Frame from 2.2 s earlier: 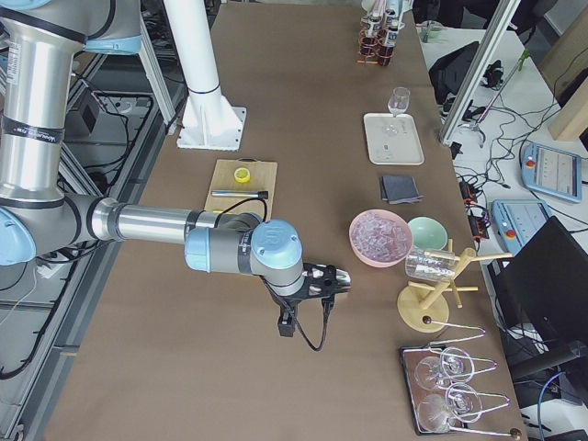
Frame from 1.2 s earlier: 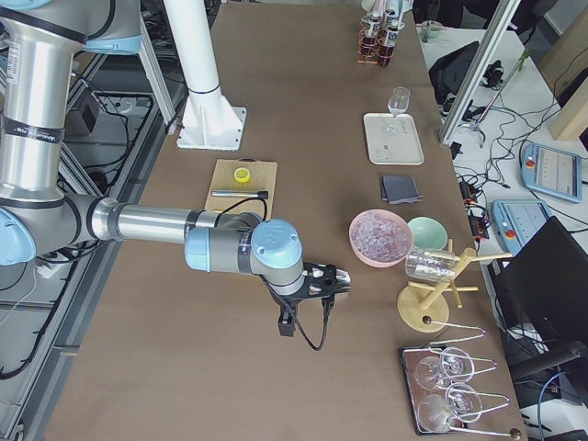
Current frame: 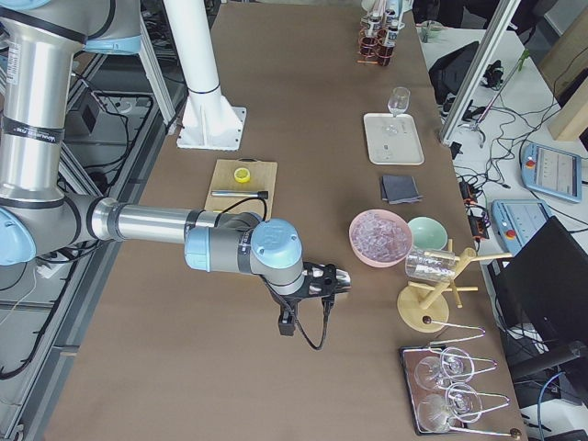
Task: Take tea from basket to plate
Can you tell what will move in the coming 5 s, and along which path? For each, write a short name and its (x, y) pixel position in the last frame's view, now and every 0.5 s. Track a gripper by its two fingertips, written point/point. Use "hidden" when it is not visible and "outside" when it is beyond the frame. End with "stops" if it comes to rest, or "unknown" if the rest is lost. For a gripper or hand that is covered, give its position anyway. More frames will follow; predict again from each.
copper wire basket: (375, 41) (374, 41) (373, 40) (370, 37) (368, 32) (361, 37) (354, 48) (346, 58) (327, 70) (317, 81) (318, 89)
tea bottle: (388, 43) (387, 42) (386, 42) (384, 39) (381, 35) (374, 41) (367, 51) (359, 62) (338, 79) (329, 90) (331, 97)
tea bottle: (369, 36) (368, 34) (367, 33) (365, 30) (361, 25) (355, 31) (346, 41) (338, 51) (320, 63) (311, 74) (311, 85)
tea bottle: (387, 29) (384, 29) (382, 28) (379, 25) (377, 21) (373, 25) (366, 33) (360, 42) (343, 56) (334, 68) (333, 77)
robot's left gripper: outside/(373, 1) (387, 0)/(376, 3) (384, 1)/(380, 2) outside outside outside outside (359, 8)/(353, 9) (343, 21)/(337, 21) (330, 42)/(324, 42) (326, 54)/(320, 54)
robot's right gripper: (296, 292)/(292, 327) (296, 292)/(292, 327) (296, 292)/(292, 327) (296, 292)/(292, 327) (296, 290)/(292, 325) (296, 290)/(292, 325) (296, 290)/(292, 325) (298, 288)/(295, 322) (301, 280)/(298, 314) (304, 277)/(302, 311) (316, 246)/(321, 278)

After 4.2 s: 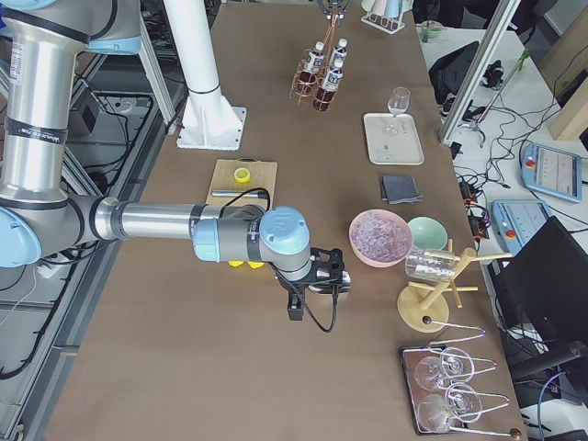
copper wire basket: (317, 75) (318, 84) (318, 93) (319, 101) (318, 107) (317, 112) (317, 116) stops
tea bottle: (328, 86) (330, 93) (332, 100) (334, 107) hidden hidden hidden hidden (325, 120) (325, 120) (332, 109)
tea bottle: (311, 68) (311, 78) (311, 89) (311, 99) hidden hidden hidden hidden hidden hidden hidden
tea bottle: (334, 63) (334, 72) (333, 80) (333, 88) hidden hidden hidden hidden hidden hidden hidden
robot's left gripper: (338, 30)/(332, 30) (327, 47)/(321, 48) (325, 57)/(320, 57) (326, 63)/(320, 63) (325, 67)/(319, 68) stops
robot's right gripper: (302, 279)/(300, 313) (305, 273)/(305, 306) (330, 219)/(339, 248) (352, 152)/(371, 172) (349, 131)/(370, 148) (345, 104)/(364, 118) (340, 89)/(359, 103) (330, 89)/(347, 103) (323, 90)/(340, 104) (328, 95)/(339, 105) (334, 99)/(340, 103)

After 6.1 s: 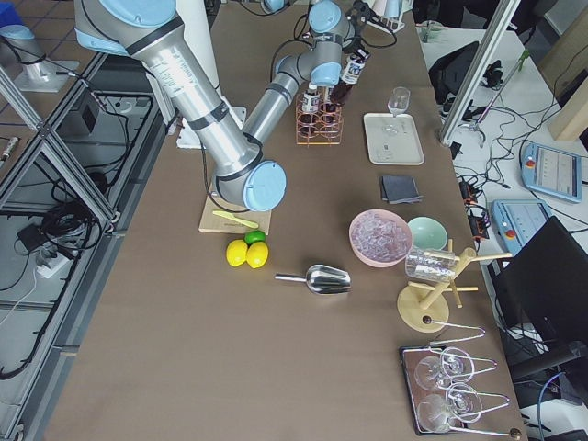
copper wire basket: (319, 118) (320, 110) (323, 101) (340, 78) (356, 54) (361, 40) (366, 35) (370, 32) stops
tea bottle: (349, 76) (371, 90) (392, 104) (396, 118) (399, 132) stops
tea bottle: (309, 110) (311, 101) (315, 90) (331, 67) (347, 44) (352, 30) (357, 28) (361, 26) stops
tea bottle: (330, 103) (332, 94) (336, 83) (350, 59) (365, 35) (369, 24) (374, 23) (378, 22) stops
robot's left gripper: (323, 66)/(317, 67) (322, 63)/(317, 64) (334, 47)/(328, 47) (352, 23)/(346, 24) (363, 3)/(358, 4) outside outside outside outside stops
robot's right gripper: (358, 53)/(364, 59) (379, 64)/(385, 69) (404, 82)/(410, 87) (407, 100)/(413, 105) (408, 109)/(413, 114) (408, 107)/(414, 113) (402, 102)/(417, 114) (402, 87)/(418, 100) (391, 89)/(407, 104) (375, 136)/(386, 156) (368, 196)/(378, 217)

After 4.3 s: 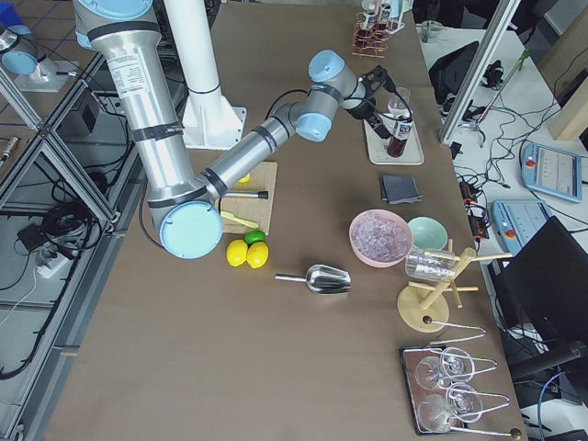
robot's right gripper: (377, 115)/(390, 133) (372, 179)/(382, 198) (353, 238)/(356, 266) (328, 273)/(325, 304) (324, 277)/(320, 308) stops

